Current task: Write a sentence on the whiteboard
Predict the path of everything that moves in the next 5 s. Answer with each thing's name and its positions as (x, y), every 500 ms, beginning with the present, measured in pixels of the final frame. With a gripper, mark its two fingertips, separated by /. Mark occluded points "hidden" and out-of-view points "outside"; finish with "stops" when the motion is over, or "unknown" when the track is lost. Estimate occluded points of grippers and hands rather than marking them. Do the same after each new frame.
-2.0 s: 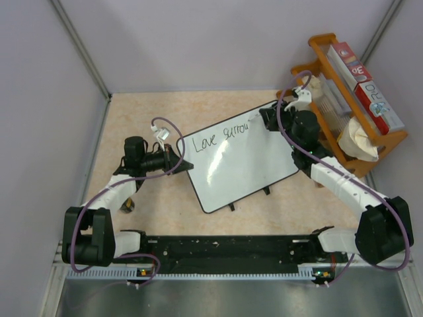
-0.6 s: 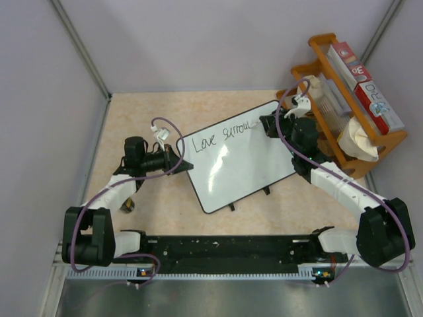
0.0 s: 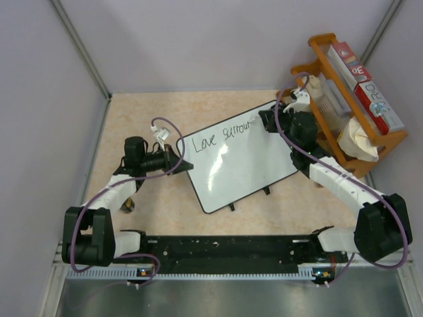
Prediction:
white marker pen: (259, 116) (260, 115) (261, 117) (264, 120) (269, 121) (268, 123) (267, 120) (267, 116) (267, 114) (266, 113) (264, 118)
robot's right gripper: (262, 111)/(262, 111) (263, 110)/(264, 110) (264, 113)/(265, 113) (266, 117)/(267, 117) (273, 115)/(274, 115) (271, 119)/(272, 119) (268, 113)/(269, 113) (269, 112)/(269, 112) (270, 109)/(271, 110) (268, 109)/(269, 109) (267, 114)/(268, 114)

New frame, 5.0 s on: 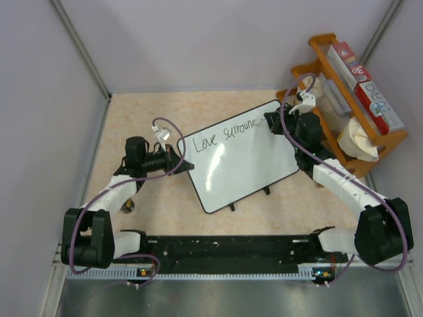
robot's right gripper: (267, 114)/(268, 114) (268, 115)/(269, 115) (270, 110)/(271, 110) (272, 99)/(273, 99) (269, 103)/(269, 103) (268, 109)/(269, 109) (269, 114)/(270, 114) (270, 114)/(271, 114) (272, 111)/(273, 112) stops

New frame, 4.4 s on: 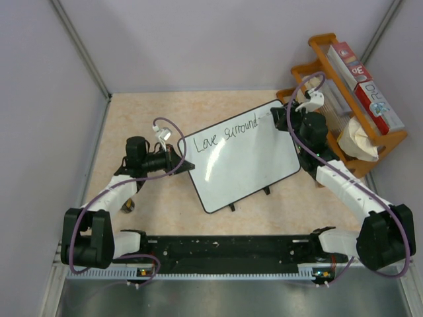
white marker pen: (271, 113) (270, 113) (268, 113) (270, 115) (270, 117) (271, 118) (275, 119) (260, 137) (245, 151) (231, 151) (220, 150)
robot's right gripper: (274, 108)/(274, 108) (273, 108)/(274, 109) (271, 109)/(272, 109) (272, 111)/(273, 111) (273, 113)/(274, 113) (271, 115)/(272, 115) (278, 114)/(279, 114) (260, 135)/(261, 135) (249, 147)/(249, 147) (231, 153)/(232, 152) (219, 146)/(220, 145)

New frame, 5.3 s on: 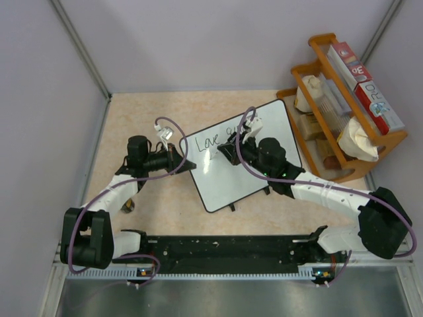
white marker pen: (219, 150) (221, 153) (222, 151) (222, 150) (223, 149) (223, 156) (225, 162) (226, 154) (228, 148) stops
robot's right gripper: (219, 146)/(220, 146) (222, 148)/(222, 148) (225, 148)/(226, 147) (224, 144)/(225, 143) (223, 145)/(224, 145) (223, 151)/(223, 151) (224, 158)/(225, 157) (227, 147)/(227, 146) (228, 143)/(229, 143) (227, 143)/(227, 143) (226, 146)/(227, 146)

